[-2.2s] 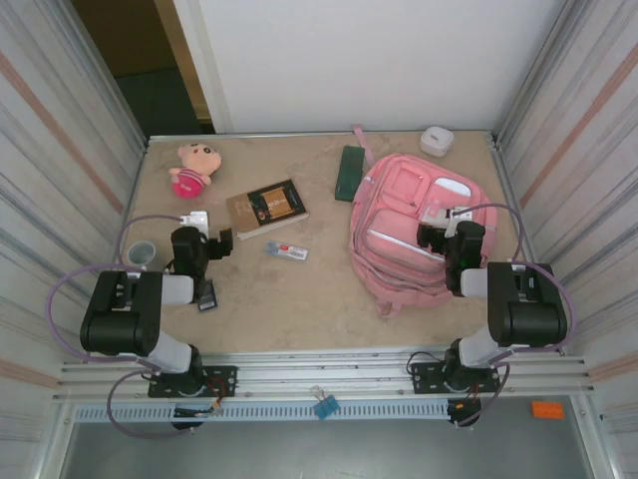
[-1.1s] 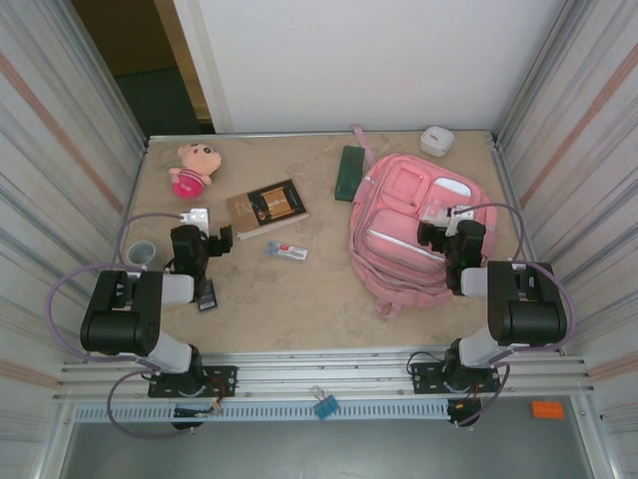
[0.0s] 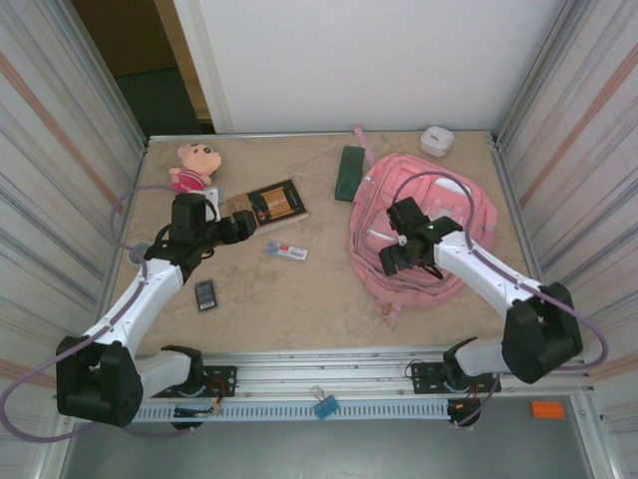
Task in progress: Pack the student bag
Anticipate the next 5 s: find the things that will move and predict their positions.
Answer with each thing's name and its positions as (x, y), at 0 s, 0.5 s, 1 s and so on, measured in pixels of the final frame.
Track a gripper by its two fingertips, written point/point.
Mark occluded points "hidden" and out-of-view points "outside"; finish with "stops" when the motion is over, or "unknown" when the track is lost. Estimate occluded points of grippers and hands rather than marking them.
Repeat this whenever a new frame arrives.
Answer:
pink backpack: (422, 231) (416, 239) (410, 247) (405, 253) (404, 253) (396, 251) (370, 249) stops
dark green pencil case: (350, 174) (350, 173) (349, 172) (349, 172) (349, 172) (346, 171) (331, 166) stops
robot's left gripper: (228, 223)/(252, 218) (230, 224)/(253, 219) (242, 222)/(262, 220) (273, 227)/(291, 228) (335, 245)/(349, 248) (333, 255)/(340, 257) (305, 261)/(320, 266) (317, 237)/(327, 257) (365, 258)/(360, 285) (371, 266)/(362, 294) (365, 265)/(359, 294)
robot's right gripper: (389, 264)/(422, 253) (382, 259)/(401, 247) (380, 258)/(381, 258) (402, 237)/(420, 238) (450, 255)/(458, 271) (427, 248)/(437, 260) (396, 241)/(407, 250) (427, 227)/(438, 239) (425, 246)/(437, 259) stops

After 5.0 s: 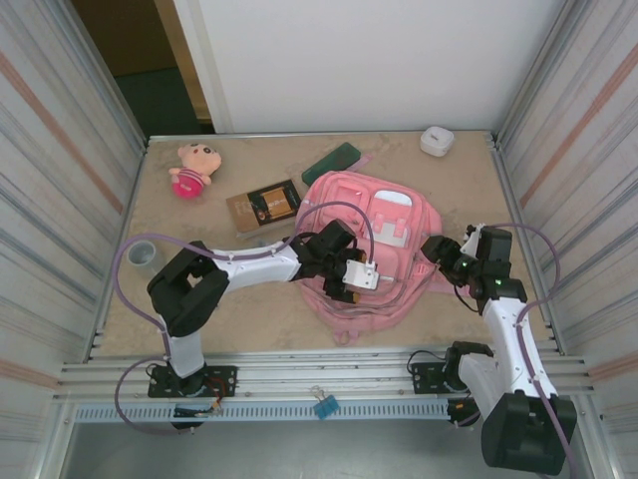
pink backpack: (368, 249) (368, 243) (356, 239) (339, 235) (334, 236) (334, 237) (334, 236) stops
robot's left gripper: (365, 266)/(359, 294) (368, 266)/(364, 284) (349, 253)/(349, 255) (319, 225)/(319, 226) (316, 224)/(316, 225) (316, 221)/(316, 222) stops
robot's right gripper: (422, 245)/(434, 258) (421, 244)/(433, 256) (408, 242)/(422, 247) (401, 245)/(413, 247) (399, 257)/(411, 263) (401, 269)/(410, 275) (390, 268)/(397, 277) (388, 259)/(392, 264) (391, 253)/(401, 263) (392, 251)/(399, 257) (398, 253)/(399, 253)

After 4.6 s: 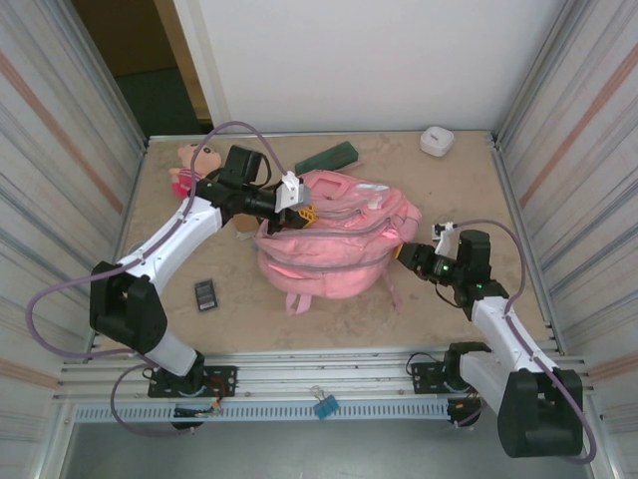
pink backpack: (337, 234) (337, 231) (337, 229) (336, 227) (333, 227) (331, 227) (331, 227) (333, 227) (333, 226) (330, 225) (328, 224)
robot's left gripper: (317, 217)/(317, 218) (316, 218)/(316, 219) (323, 199)/(323, 201) (317, 210)/(317, 211) stops
robot's right gripper: (393, 251)/(398, 255) (397, 254)/(398, 254) (378, 258)/(379, 258) (392, 255)/(402, 259) (389, 251)/(400, 256) (379, 239)/(388, 248) (381, 238)/(384, 242) (381, 242)/(382, 244) (382, 246)/(385, 247) (383, 244)/(386, 246) (386, 244)/(387, 244)

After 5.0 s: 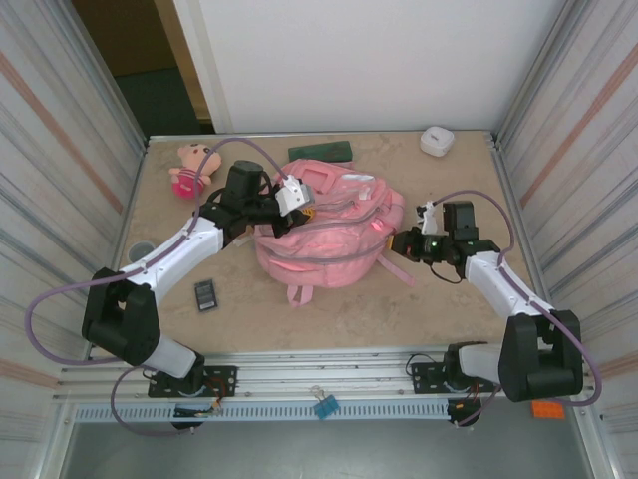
pink backpack: (328, 224) (325, 217) (324, 213) (332, 217) (337, 223) (342, 227) (344, 229) (344, 229) (350, 227) stops
brown and black book: (258, 212) hidden hidden (245, 215) stops
robot's left gripper: (313, 209)/(314, 210) (312, 201)/(312, 202) (323, 192)/(324, 193) (332, 196)/(333, 197) (336, 204)/(337, 205) (336, 198)/(342, 208) (324, 239)/(341, 254) (324, 261)/(338, 268) (323, 268)/(323, 268) (331, 259)/(345, 265) (329, 263)/(345, 269)
robot's right gripper: (386, 244)/(387, 244) (365, 247)/(366, 247) (347, 249)/(348, 249) (325, 248)/(330, 247) (356, 236)/(370, 242) (352, 229)/(353, 229) (346, 229)/(348, 230) (346, 231)/(347, 231) (358, 229)/(359, 229) (356, 225)/(357, 226) (349, 228)/(350, 229)

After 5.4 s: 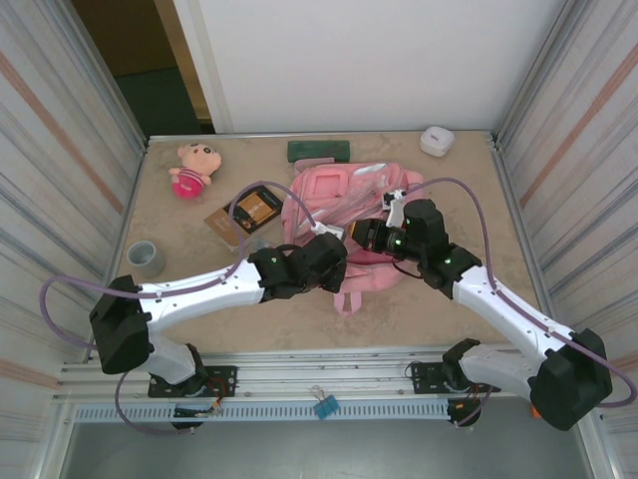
pink backpack: (351, 227) (351, 228) (355, 229) (360, 226) (363, 228) (362, 228) (361, 228) (361, 230) (364, 236) (367, 242) (373, 247)
robot's left gripper: (334, 266)/(340, 268) (326, 266)/(326, 266) (333, 264)/(333, 264) (334, 260)/(334, 260) (337, 260)/(337, 260) (336, 265)/(341, 266) (337, 265)/(337, 265) (341, 265)/(341, 265) (330, 268)/(330, 268) (307, 254)/(307, 254) (300, 231)/(305, 232)
robot's right gripper: (347, 229)/(348, 229) (362, 222)/(363, 223) (351, 233)/(361, 239) (372, 226)/(374, 228) (350, 232)/(359, 239) (352, 236)/(354, 237) (354, 234)/(356, 234) (351, 236)/(352, 236) (365, 235)/(366, 236) (372, 223)/(373, 223) (385, 212)/(385, 212)

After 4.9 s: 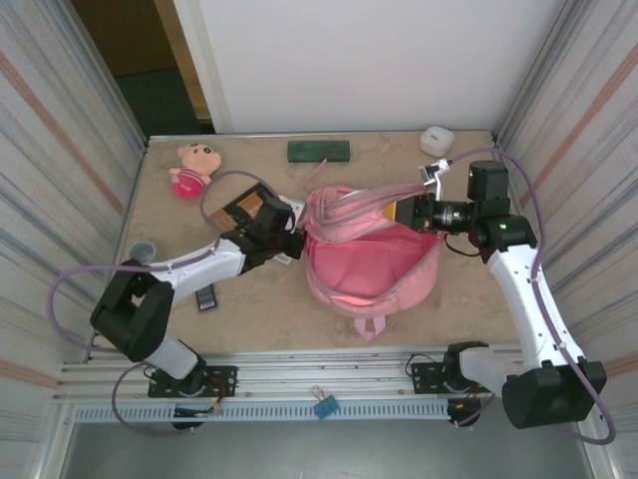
pink backpack: (370, 247) (381, 246) (384, 237) (384, 237) (388, 236) (399, 237) (417, 240) (428, 242) stops
brown and black book: (246, 216) (246, 216) (246, 216) (246, 216) (246, 216) (246, 216) (247, 216) (261, 222) (281, 232) (279, 233) (278, 237)
small white, red and blue packet: (274, 253) (274, 253) (274, 253) (274, 253) (274, 253) (275, 253) (276, 253) (285, 260) (299, 270) (303, 273) (311, 279)
robot's left gripper: (301, 234)/(301, 234) (290, 213)/(308, 217) (287, 233)/(304, 234) (284, 236)/(301, 236) (255, 226)/(273, 223) (250, 221)/(268, 217) (238, 198)/(256, 195) (265, 214)/(279, 211) (279, 215)/(297, 211) (257, 207)/(275, 205) (254, 225)/(271, 223)
robot's right gripper: (384, 212)/(384, 213) (399, 222)/(400, 223) (408, 258)/(422, 271) (402, 249)/(425, 257) (351, 214)/(369, 218) (388, 215)/(403, 224) (384, 201)/(402, 209) (360, 215)/(378, 222) (328, 233)/(345, 241) (299, 246)/(316, 257) (293, 237)/(305, 245)

